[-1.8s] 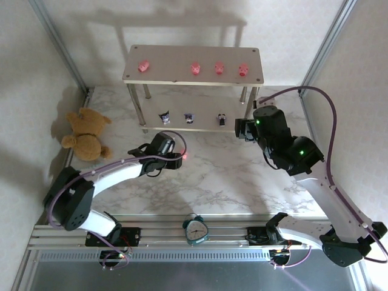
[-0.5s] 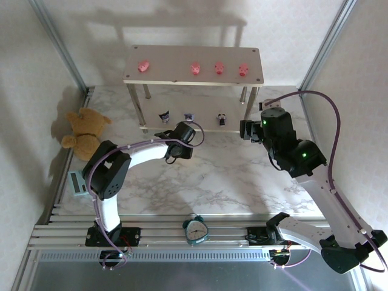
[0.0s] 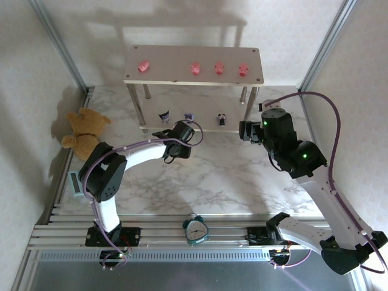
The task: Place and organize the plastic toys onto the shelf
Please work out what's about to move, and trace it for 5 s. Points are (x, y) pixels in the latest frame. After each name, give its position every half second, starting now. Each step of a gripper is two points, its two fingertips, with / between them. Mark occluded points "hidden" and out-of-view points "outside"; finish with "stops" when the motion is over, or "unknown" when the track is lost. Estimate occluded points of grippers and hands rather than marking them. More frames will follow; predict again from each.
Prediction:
robot's left gripper: (177, 149)/(186, 151) (177, 152)/(188, 153) (178, 155)/(187, 156) (176, 153)/(185, 155) (176, 153)/(182, 155) (179, 153)/(179, 153) (176, 143)/(186, 144) (178, 143)/(188, 144) (179, 142)/(188, 143) (180, 144)/(185, 145) (175, 157)/(181, 159)

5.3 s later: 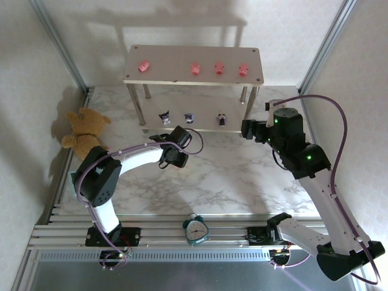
robot's left gripper: (174, 157)/(183, 161) (176, 155)/(187, 155) (173, 162)/(184, 161) (173, 163)/(183, 163) (177, 162)/(181, 162) (184, 136)/(186, 136) (175, 72)/(177, 72) (173, 72)/(174, 72) (169, 69)/(171, 69) (171, 69)/(173, 69) (168, 69)/(176, 69)
robot's right gripper: (247, 122)/(271, 122) (247, 122)/(271, 123) (246, 121)/(270, 122) (244, 121)/(268, 121) (243, 121)/(267, 120) (243, 120)/(267, 120) (242, 114)/(266, 114) (240, 114)/(264, 113) stops

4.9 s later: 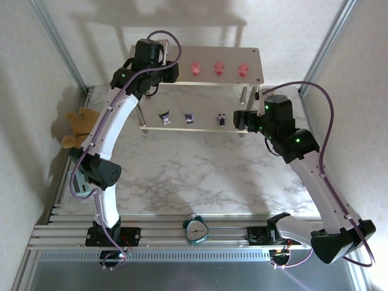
robot's left gripper: (168, 69)/(176, 69) (167, 67)/(176, 67) (168, 66)/(177, 66) (168, 64)/(178, 64) (169, 62)/(178, 62) (170, 56)/(180, 56) (164, 43)/(176, 43) (131, 88)/(142, 88) (113, 128)/(127, 125) (96, 139)/(121, 130) (92, 146)/(115, 137)
robot's right gripper: (239, 114)/(262, 113) (238, 114)/(262, 113) (239, 114)/(262, 113) (239, 114)/(262, 113) (239, 114)/(262, 113) (238, 114)/(262, 113) (239, 113)/(262, 113) (247, 117)/(271, 117) (249, 128)/(273, 130) (264, 146)/(288, 152) (267, 150)/(290, 158)

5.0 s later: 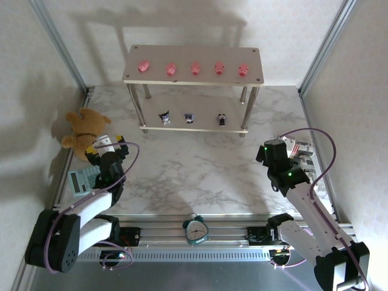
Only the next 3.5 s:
robot's left gripper: (92, 146)/(115, 137) (99, 143)/(121, 136) (102, 141)/(124, 136) stops
robot's right gripper: (267, 150)/(290, 158) (266, 147)/(288, 156) (258, 141)/(279, 145) (254, 142)/(275, 144) (259, 137)/(279, 140) (257, 141)/(277, 144) stops

